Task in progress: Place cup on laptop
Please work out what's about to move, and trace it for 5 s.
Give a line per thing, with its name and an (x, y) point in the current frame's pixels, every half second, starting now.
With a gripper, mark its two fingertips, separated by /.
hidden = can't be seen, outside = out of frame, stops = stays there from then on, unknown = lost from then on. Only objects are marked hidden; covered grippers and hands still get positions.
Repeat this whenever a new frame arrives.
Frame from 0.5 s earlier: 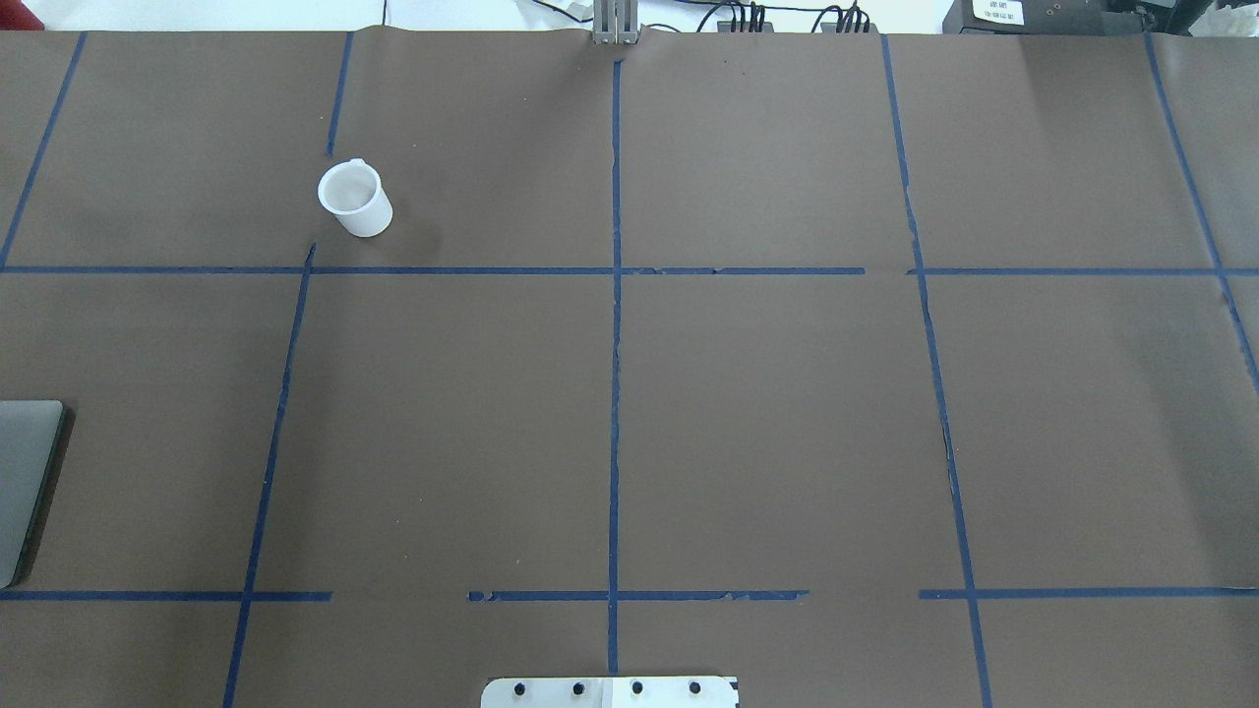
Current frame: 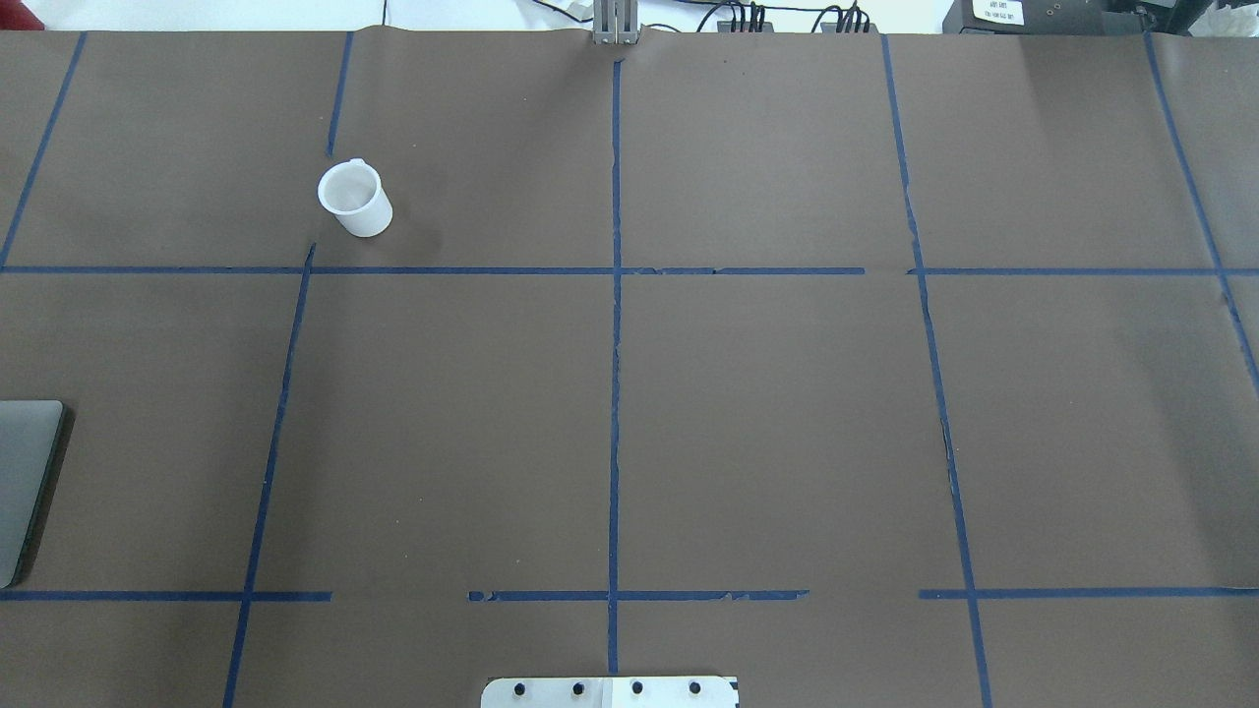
white cup: (356, 199) (356, 199) (356, 199) (356, 199) (356, 199) (356, 199) (358, 201) (359, 209) (315, 184) (168, 185) (39, 208)
robot's left gripper: outside outside outside (76, 139)/(145, 150) (247, 132)/(316, 132) (329, 167)/(394, 162) (340, 196)/(398, 192) (368, 197)/(380, 197) (339, 159)/(351, 159) (195, 140)/(208, 140) outside

